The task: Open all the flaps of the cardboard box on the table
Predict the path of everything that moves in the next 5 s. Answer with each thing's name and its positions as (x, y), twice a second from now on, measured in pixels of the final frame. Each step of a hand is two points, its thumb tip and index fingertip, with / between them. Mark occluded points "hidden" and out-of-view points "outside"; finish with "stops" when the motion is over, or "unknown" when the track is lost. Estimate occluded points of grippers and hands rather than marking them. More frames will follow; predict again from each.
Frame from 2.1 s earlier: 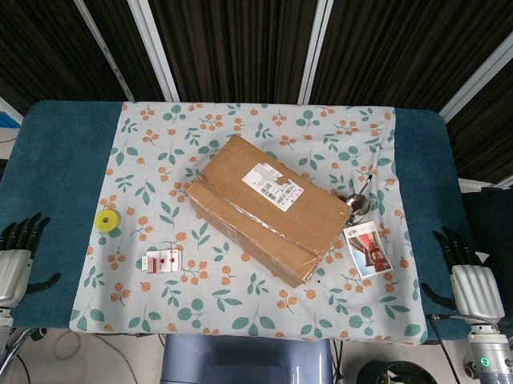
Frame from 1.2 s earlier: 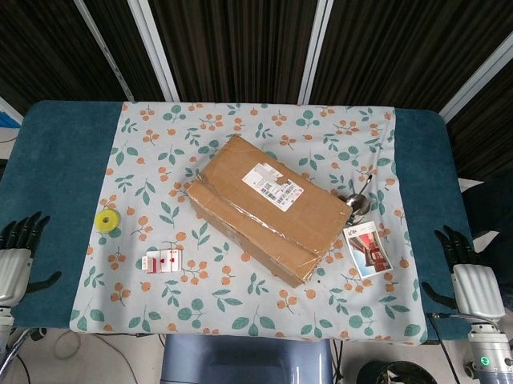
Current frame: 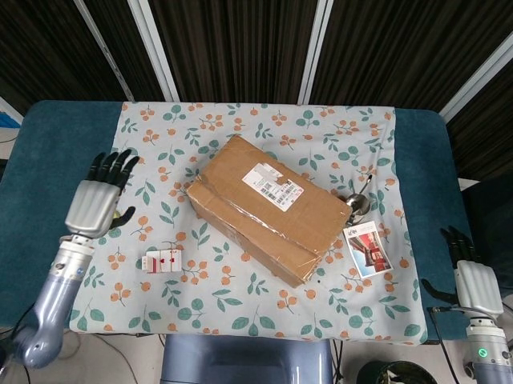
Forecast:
left robot hand: (133, 208)/(139, 157) (200, 195)/(216, 148) (219, 190)/(237, 147) (233, 175)/(256, 133) (253, 147)/(277, 104) (269, 135)/(293, 91) (275, 132)/(298, 88) (243, 143)/(264, 97) (158, 198)/(166, 144) (99, 239)/(96, 186) (90, 248)/(84, 197)
right robot hand: (422, 280)/(441, 229) (426, 278)/(447, 227) (427, 276)/(449, 226) (427, 276)/(450, 226) (427, 275)/(451, 226) (429, 275)/(452, 227) (431, 275)/(454, 227) (434, 276)/(458, 228) (437, 276)/(460, 228) (419, 243)/(430, 197) (377, 216)/(372, 179)

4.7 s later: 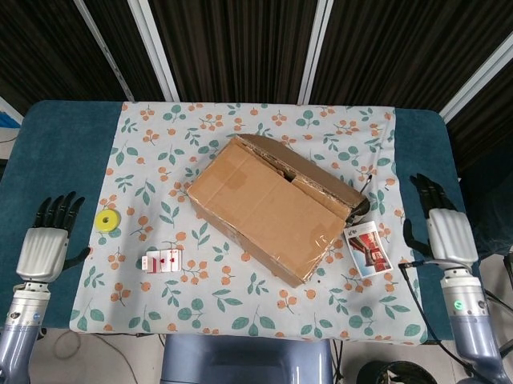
brown cardboard box: (272, 208) (272, 208) (272, 208) (273, 208) (272, 210) (272, 210) (271, 210) (269, 210) (267, 212) (251, 232) (264, 223)
right robot hand: (407, 220)/(411, 177) (356, 213)/(347, 180) (325, 208)/(308, 181) (326, 206)/(309, 180) (325, 202)/(305, 186) (319, 198)/(297, 182) (309, 200)/(286, 183) (285, 209)/(263, 191) (260, 218)/(239, 201) (246, 250)/(218, 227) (253, 249)/(230, 232)

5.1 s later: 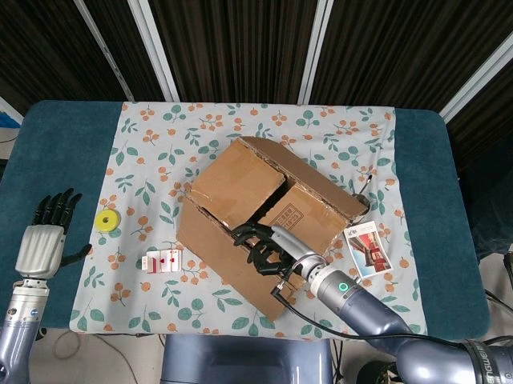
left robot hand: (91, 245)/(81, 194) (90, 245)/(81, 194) (94, 244)/(90, 193) (132, 223)/(147, 185) (196, 218)/(225, 192) (240, 228)/(271, 219) (248, 236)/(273, 238) (245, 235)/(267, 240) (242, 225)/(262, 228) (229, 208)/(250, 208) (207, 184)/(227, 178)
right robot hand: (254, 249)/(232, 233) (325, 234)/(326, 185) (429, 244)/(442, 198) (436, 247)/(453, 203) (441, 248)/(460, 205) stops

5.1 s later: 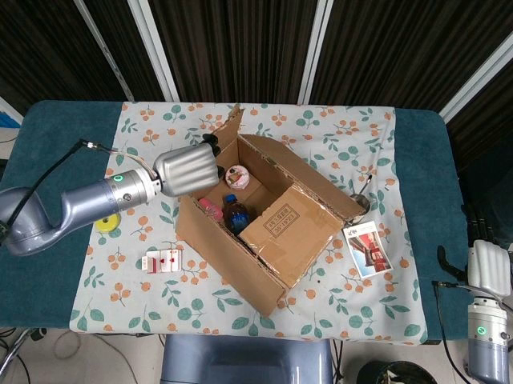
brown cardboard box: (262, 215) (255, 206) (262, 218) (263, 218) (263, 218) (263, 218) (263, 218) (263, 218) (266, 221) stops
left robot hand: (202, 178)/(222, 172) (150, 163)/(167, 153) (115, 170)/(133, 146) (78, 223)/(79, 174) (70, 246)/(63, 198) stops
right robot hand: (440, 246)/(462, 206) (442, 246)/(463, 206) (440, 246)/(462, 205) (429, 238)/(446, 194) (386, 206)/(376, 167) (304, 203)/(289, 187) (268, 206)/(257, 208) (268, 207)/(260, 213) (268, 207)/(261, 211) (273, 205)/(266, 206) (279, 207)/(273, 205)

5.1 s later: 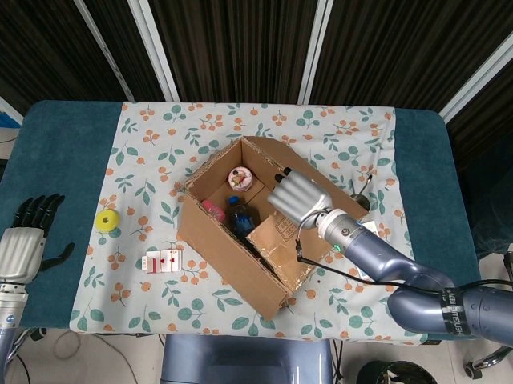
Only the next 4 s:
left robot hand: (73, 243)/(64, 196) (73, 244)/(64, 196) (74, 245)/(66, 198) (74, 245)/(66, 198) (74, 245)/(66, 198) (73, 245)/(65, 198) (73, 245)/(65, 198) (73, 250)/(65, 200) (72, 257)/(65, 205)
right robot hand: (281, 208)/(274, 206) (293, 207)/(285, 202) (314, 210)/(306, 204) (321, 216)/(312, 210) (331, 221)/(321, 214) (356, 229)/(347, 222) (375, 241)/(365, 232) (385, 244)/(371, 225) (390, 241)/(372, 210)

